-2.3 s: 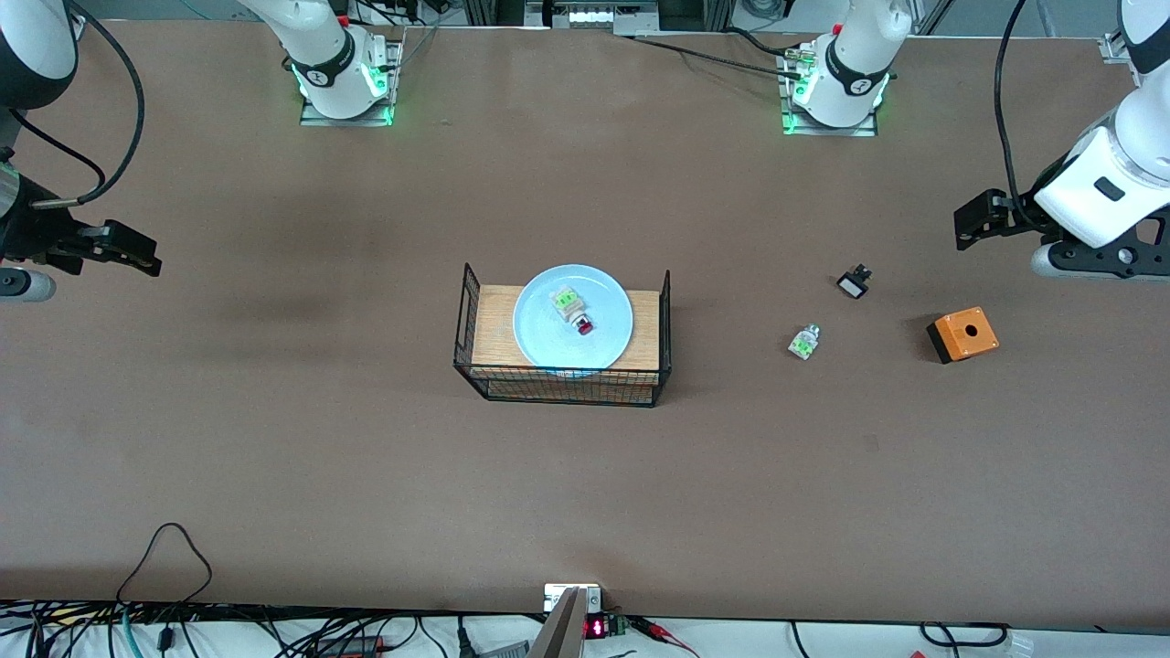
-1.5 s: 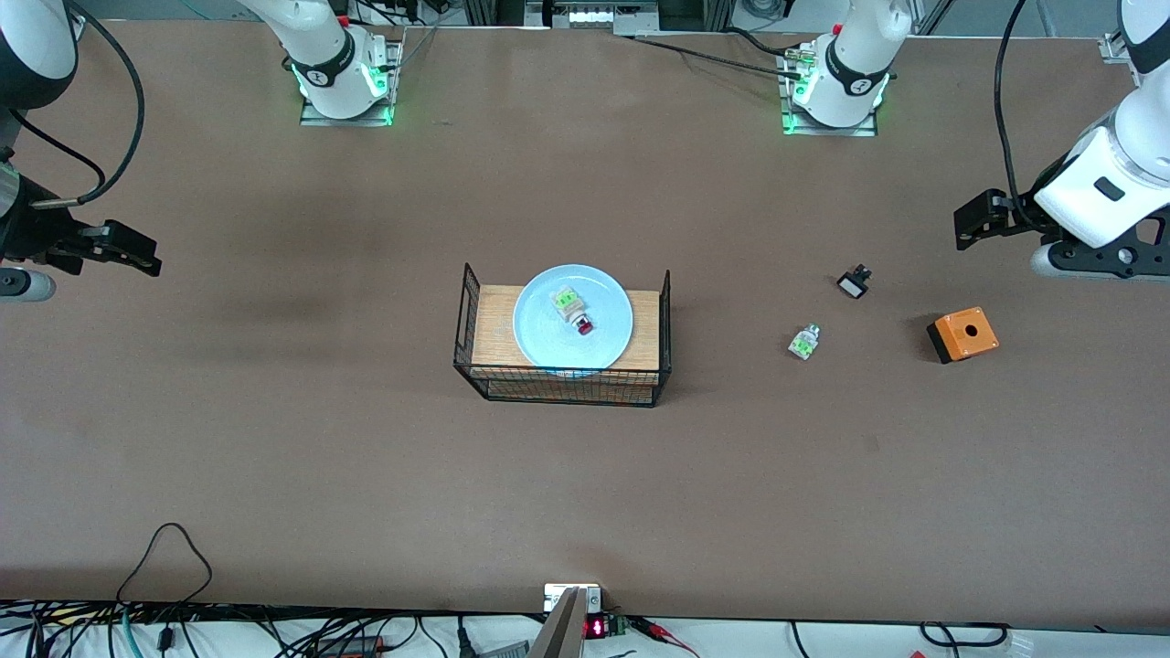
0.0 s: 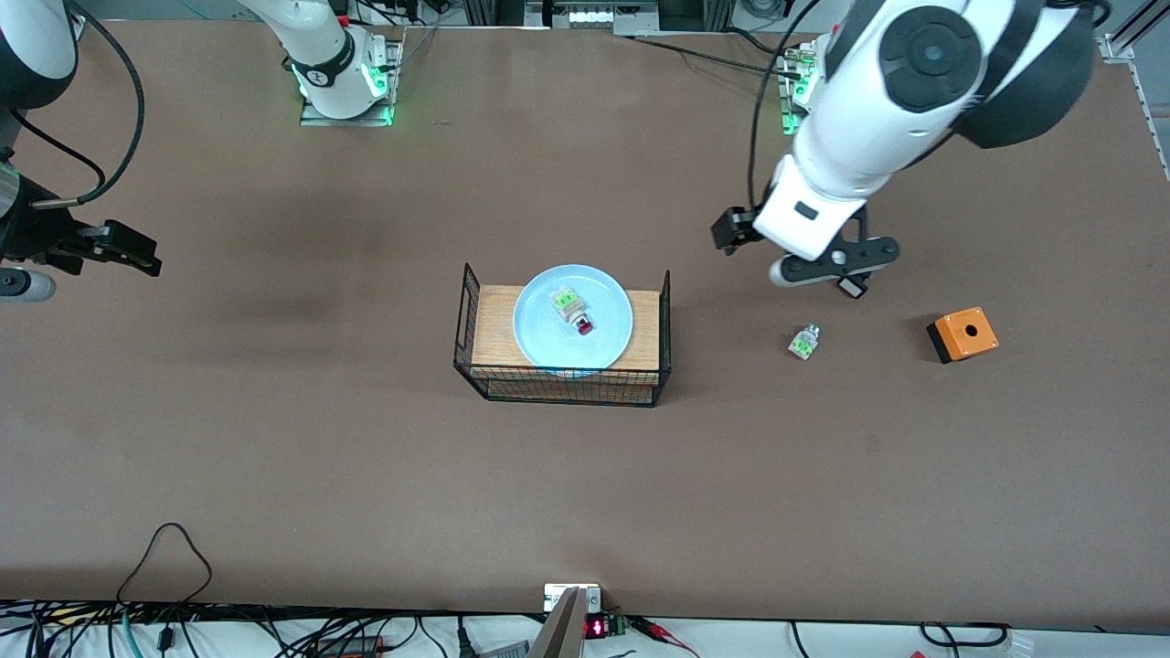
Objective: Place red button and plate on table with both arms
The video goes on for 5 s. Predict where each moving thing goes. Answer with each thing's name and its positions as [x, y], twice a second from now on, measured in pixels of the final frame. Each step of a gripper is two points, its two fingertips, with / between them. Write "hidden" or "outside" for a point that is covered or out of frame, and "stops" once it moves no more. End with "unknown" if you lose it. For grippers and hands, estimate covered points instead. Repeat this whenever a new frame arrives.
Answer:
red push button with green and white body: [574, 311] [574, 311] [574, 311] [574, 311] hidden hidden hidden hidden [804, 334] [844, 346] [875, 361]
robot's left gripper: [728, 248]/[793, 235] [644, 278]/[705, 262] [581, 301]/[639, 286] [542, 310]/[595, 296] [547, 320]/[594, 303] [554, 319]/[577, 310] [559, 315]/[580, 306] [635, 287]/[660, 278] [785, 328]/[813, 326] [864, 357]/[889, 362] [857, 371]/[878, 377]
robot's right gripper: [82, 268]/[155, 270] [82, 268]/[154, 270] [82, 268]/[154, 270] [80, 268]/[152, 270] [78, 268]/[150, 270] [77, 267]/[149, 270] [77, 267]/[149, 270] [77, 267]/[149, 270] [79, 268]/[151, 270] [111, 274]/[181, 273] [168, 272]/[236, 268]

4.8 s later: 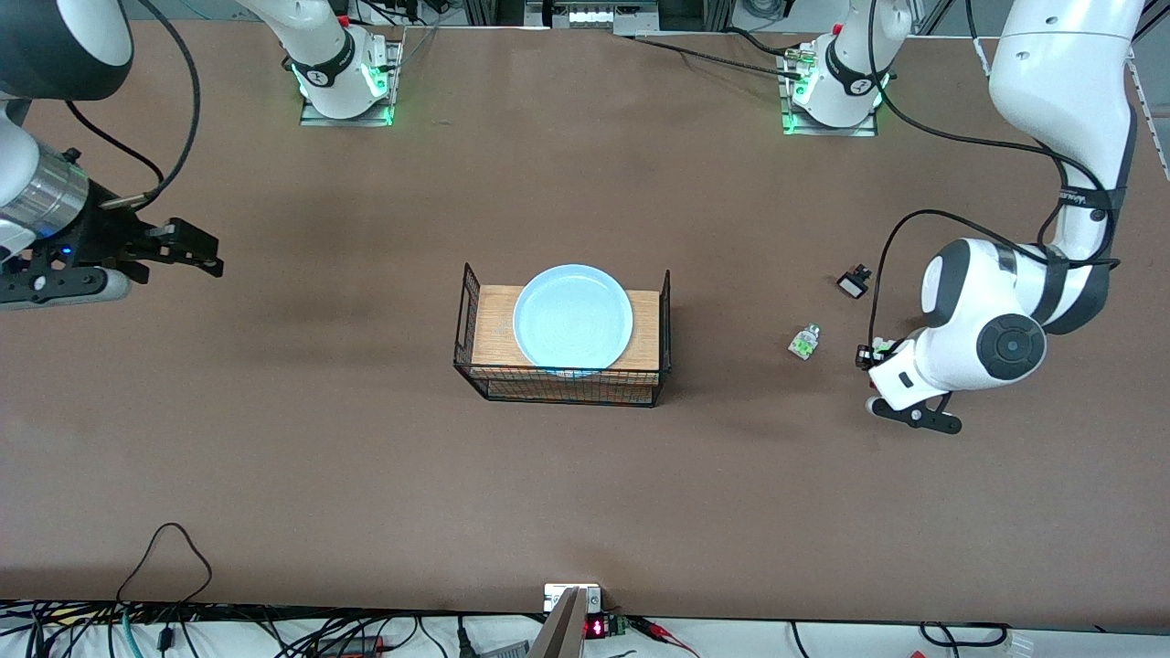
robot's left gripper: [864, 366]/[886, 371] [851, 377]/[876, 384] [847, 376]/[896, 389] [863, 374]/[914, 387] [862, 378]/[915, 390] [864, 382]/[917, 393] [871, 371]/[926, 383] [876, 357]/[932, 370] stops
robot's right gripper: [150, 277]/[218, 270] [281, 243]/[339, 263] [400, 227]/[454, 253] [476, 235]/[522, 268] [506, 262]/[546, 296] [522, 289]/[558, 322] [517, 288]/[552, 321] [515, 286]/[547, 317] [523, 293]/[542, 311] [535, 296]/[537, 298] [514, 280]/[515, 281]

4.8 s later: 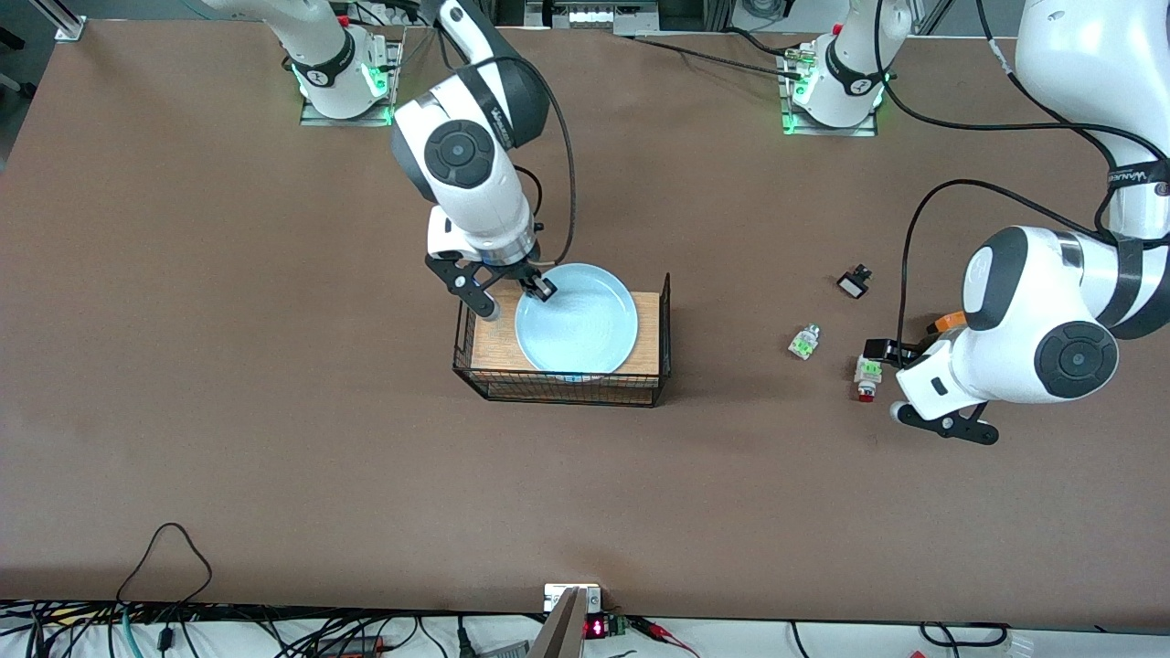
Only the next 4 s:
light blue plate: [576, 322] [526, 290] [423, 273] [367, 283] [313, 295] stops
robot's left gripper: [872, 355]/[928, 369] [875, 354]/[933, 368] [879, 352]/[938, 366] [876, 350]/[935, 364] [874, 348]/[933, 363] [896, 321]/[963, 334] [979, 266]/[1056, 271] [972, 258]/[1045, 262] [950, 234]/[1024, 241]
robot's right gripper: [529, 289]/[530, 291] [475, 249]/[476, 250] [364, 238]/[365, 238] [233, 266]/[235, 266] [237, 293]/[238, 293] [258, 308]/[259, 308] [255, 308]/[266, 305] [252, 306]/[296, 304] [235, 299]/[289, 299]

